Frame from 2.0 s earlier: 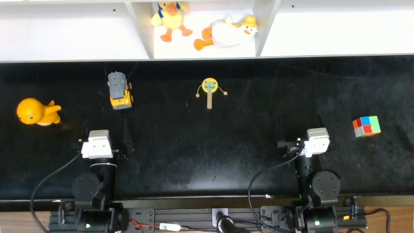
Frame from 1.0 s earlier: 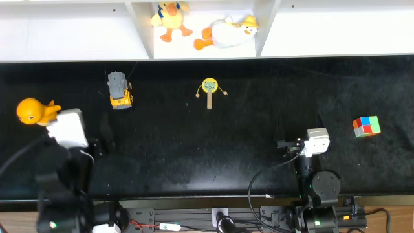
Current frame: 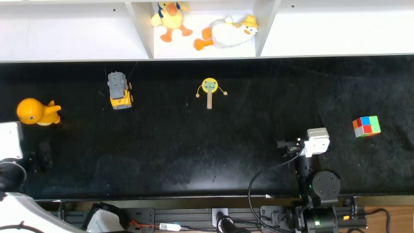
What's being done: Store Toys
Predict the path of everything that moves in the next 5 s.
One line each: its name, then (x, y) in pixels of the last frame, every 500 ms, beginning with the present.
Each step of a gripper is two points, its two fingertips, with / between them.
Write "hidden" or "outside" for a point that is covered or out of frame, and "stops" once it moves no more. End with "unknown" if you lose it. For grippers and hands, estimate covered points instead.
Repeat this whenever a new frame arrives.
orange dinosaur toy: (38, 113) (39, 112) (38, 112) (33, 103) (27, 90) (29, 69) (38, 48) (42, 41) (39, 41) stops
robot's left gripper: (13, 144)/(52, 138) (7, 135)/(41, 131) (8, 116)/(41, 114) (28, 111)/(30, 111) (25, 114)/(28, 113) (13, 64)/(16, 63) (27, 44)/(29, 44) (31, 45)/(33, 45) (29, 42)/(31, 41) (30, 39)/(33, 38) (30, 35)/(33, 35)

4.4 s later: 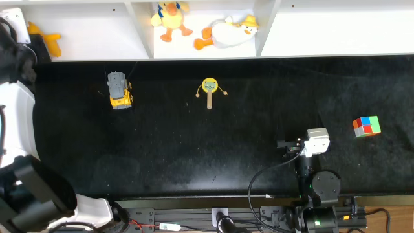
yellow and gray toy truck: (120, 91) (120, 91) (120, 91) (120, 91) (120, 91) (120, 91) (120, 91) (120, 90) (121, 90) (118, 91) (112, 86)
robot's left gripper: (30, 39)/(32, 39) (30, 36)/(33, 35) (32, 33)/(38, 32) (21, 35)/(49, 30) (20, 40)/(55, 33) (10, 59)/(48, 50) (45, 100)/(80, 91) (104, 97)/(135, 94) (110, 88)/(131, 85) (114, 89)/(127, 87) (100, 87)/(115, 85)

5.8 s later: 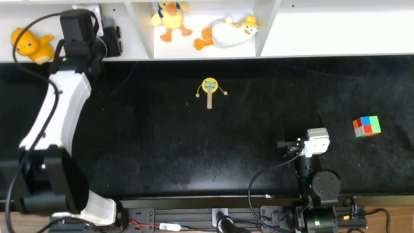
robot's left gripper: (100, 34)/(114, 31) (93, 43)/(125, 39) (80, 97)/(118, 94) (101, 119)/(136, 122) stops
robot's right gripper: (281, 118)/(318, 114) (281, 118)/(318, 114) (281, 118)/(318, 114) (281, 118)/(318, 114) (281, 118)/(318, 114) (281, 118)/(318, 114) (280, 102)/(315, 106) (216, 96)/(248, 100) (197, 102)/(227, 104) (198, 105)/(227, 103) (201, 106)/(229, 103)

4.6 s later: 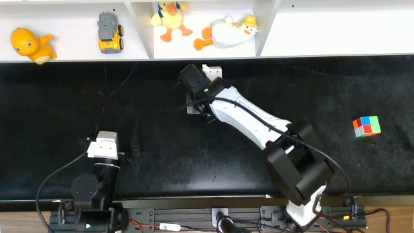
yellow rattle drum: hidden hidden hidden (267, 106) (289, 83) (298, 58) (288, 40) (284, 33) stops
robot's right gripper: (200, 104)/(229, 102) (202, 106)/(227, 103) (212, 104)/(215, 103) (241, 112)/(244, 112) (301, 109)/(305, 109) (298, 61)/(301, 61) (285, 47)/(290, 47) (283, 58)/(298, 56) (286, 118)/(321, 115) (286, 127)/(321, 125) (321, 136)/(359, 134)

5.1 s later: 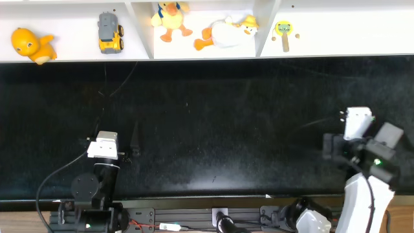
multicolored puzzle cube: (367, 126) (367, 126) (367, 126) (367, 126) (368, 126) (367, 110) (364, 73) (356, 41) (349, 38) stops
robot's right gripper: (330, 141)/(367, 141) (355, 145)/(392, 146) (366, 133)/(400, 134) (356, 130)/(386, 130) (359, 128)/(376, 128) (357, 112)/(374, 113) (361, 63)/(379, 64) (352, 40)/(368, 41) (340, 35)/(372, 37) (326, 64)/(361, 64) (297, 84)/(332, 87)

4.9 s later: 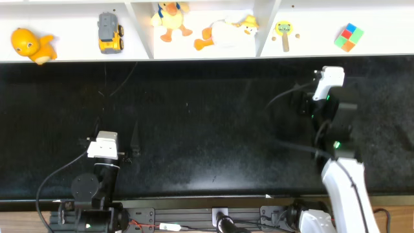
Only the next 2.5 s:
robot's right gripper: (297, 85)/(332, 86) (286, 104)/(321, 105) (287, 116)/(322, 116) (281, 117)/(316, 115) (290, 115)/(326, 116) (290, 115)/(326, 116)

